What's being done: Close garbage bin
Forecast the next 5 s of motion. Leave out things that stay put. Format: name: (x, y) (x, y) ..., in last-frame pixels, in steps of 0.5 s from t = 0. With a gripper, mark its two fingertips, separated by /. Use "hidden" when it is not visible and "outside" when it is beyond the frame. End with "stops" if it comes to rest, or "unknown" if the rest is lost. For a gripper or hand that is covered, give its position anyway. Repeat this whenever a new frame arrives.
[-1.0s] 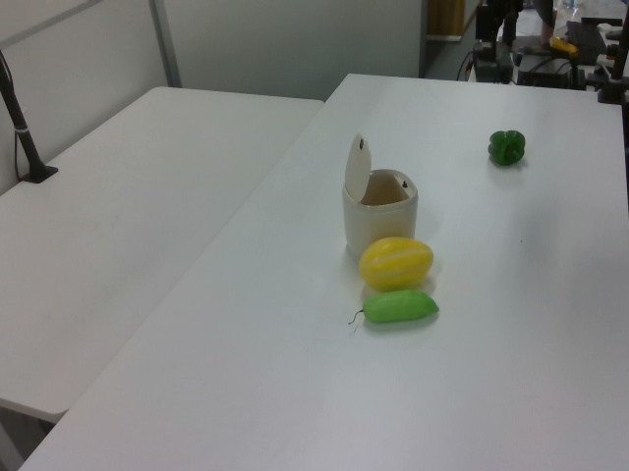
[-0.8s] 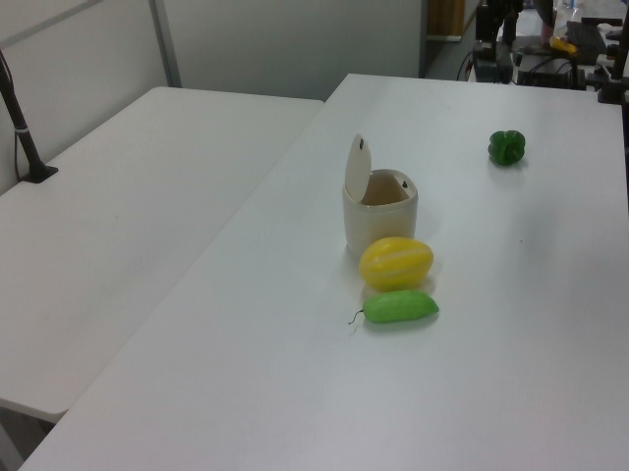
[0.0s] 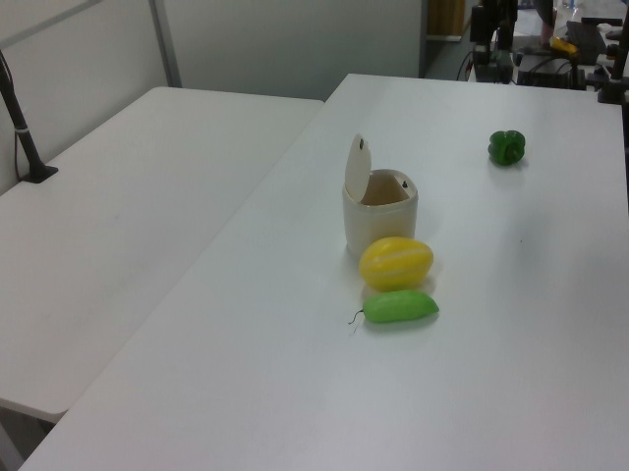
white garbage bin lid: (358, 169) (358, 169) (358, 169) (358, 169) (358, 169) (358, 169) (358, 169) (358, 169) (364, 172) (374, 178) (379, 186)
gripper: (503, 50)/(484, 65) (484, 63)/(470, 79) (466, 80)/(464, 86) (443, 82)/(443, 82) (417, 82)/(417, 82) (380, 111)/(380, 111) (352, 124)/(352, 124) (347, 139)/(347, 139) (365, 152)/(365, 152) (379, 164)/(379, 165) (386, 176)/(386, 177)

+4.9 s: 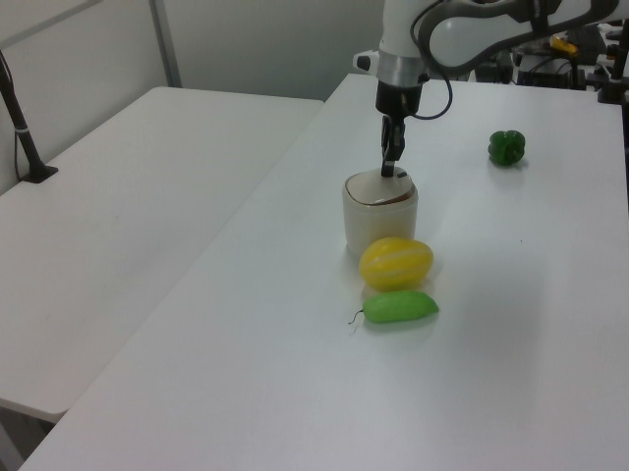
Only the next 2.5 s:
gripper: (386, 174)/(386, 174) (387, 182)/(387, 182) (386, 181)/(386, 182) (422, 131)/(419, 139) (484, 74)/(475, 88) (501, 64)/(484, 81)

